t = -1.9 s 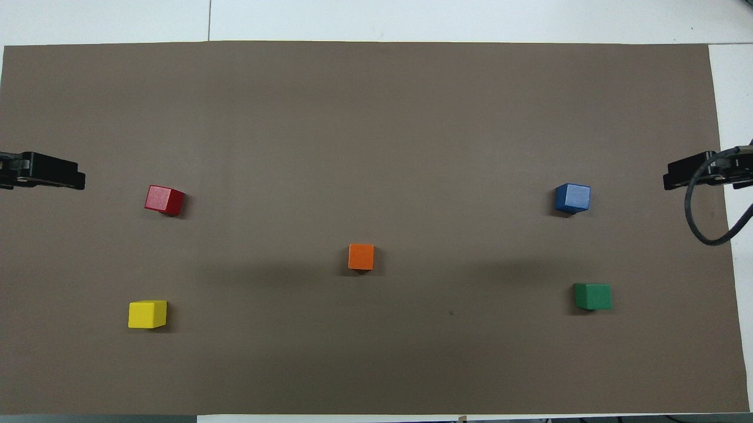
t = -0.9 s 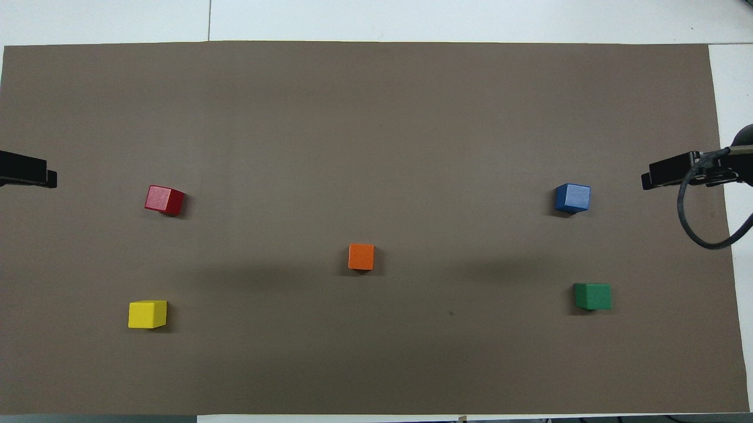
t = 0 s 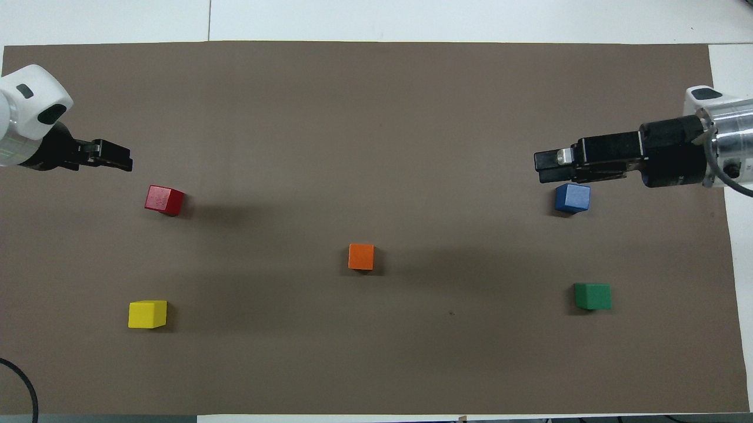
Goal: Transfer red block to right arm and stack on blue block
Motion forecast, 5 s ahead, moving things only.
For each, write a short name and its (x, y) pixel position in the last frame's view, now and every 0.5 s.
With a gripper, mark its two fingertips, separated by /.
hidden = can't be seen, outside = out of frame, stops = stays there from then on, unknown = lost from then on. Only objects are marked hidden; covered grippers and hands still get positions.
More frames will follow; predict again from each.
red block: (165, 201) (165, 201) (165, 201) (165, 201) (165, 201) (151, 207) (193, 220) (245, 233) (305, 199) (355, 181) (379, 182)
robot's left gripper: (125, 163)/(74, 163) (154, 174)/(109, 170) (174, 192)/(133, 187) (177, 197)/(137, 191) (176, 206)/(153, 203) (164, 208)/(140, 212) (206, 210)/(183, 233) (267, 220)/(254, 257) (317, 176)/(321, 215) (364, 160)/(375, 197) (380, 163)/(394, 198)
robot's right gripper: (539, 175)/(534, 163) (486, 172)/(511, 156) (425, 178)/(476, 157) (375, 204)/(424, 181) (370, 195)/(415, 170) (364, 189)/(408, 163) stops

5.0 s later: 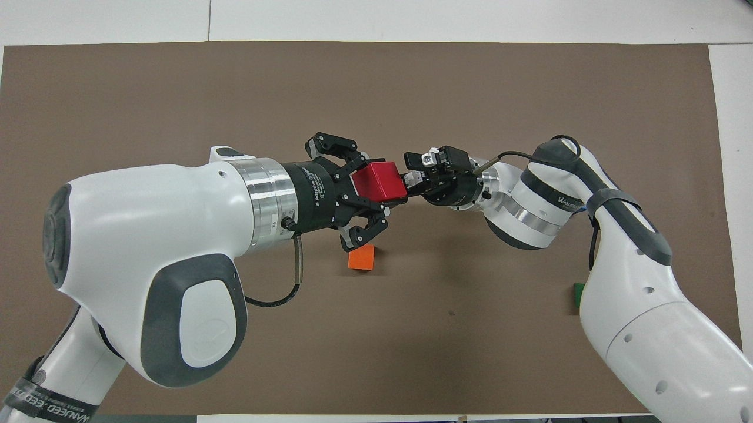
red block: (379, 182) (379, 175) (374, 172) (380, 158) (430, 136) (488, 137) (552, 150) (608, 154) (591, 161) (590, 170) (588, 182)
robot's left gripper: (380, 163)/(394, 198) (379, 155)/(394, 189) (377, 152)/(395, 195) (301, 151)/(319, 218) (233, 143)/(239, 208) (158, 153)/(144, 207) (142, 169)/(99, 202) (107, 171)/(48, 185) (133, 185)/(73, 190) (119, 185)/(57, 190) (118, 181)/(56, 186)
robot's right gripper: (362, 185)/(405, 160) (361, 176)/(385, 161) (359, 174)/(383, 158) (361, 157)/(385, 139) (418, 141)/(432, 112) (488, 137)/(481, 113) (575, 145)/(549, 136) (626, 142)/(592, 141) (605, 148)/(575, 147) (607, 161)/(579, 157) (603, 173)/(576, 168)

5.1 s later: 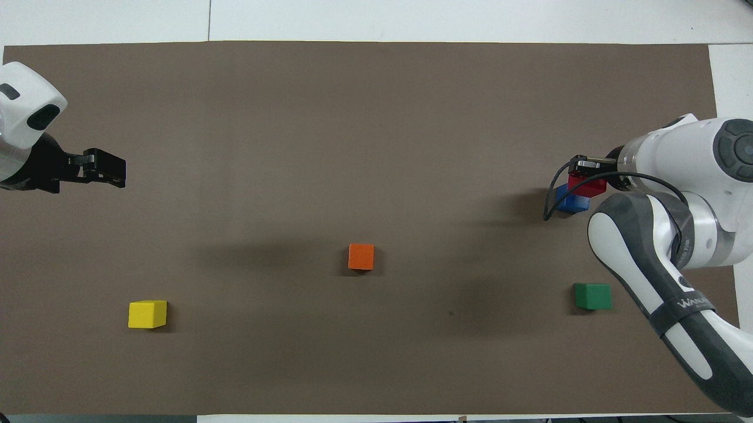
robot's right gripper: (603, 175)/(576, 170) (607, 184)/(581, 179) (604, 185)/(578, 180) (603, 187)/(577, 182) (601, 187)/(575, 182) (601, 187)/(575, 182) (601, 187)/(575, 182) (606, 190)/(564, 183) (639, 176)/(588, 167) (694, 183)/(632, 181) (715, 186)/(650, 186)

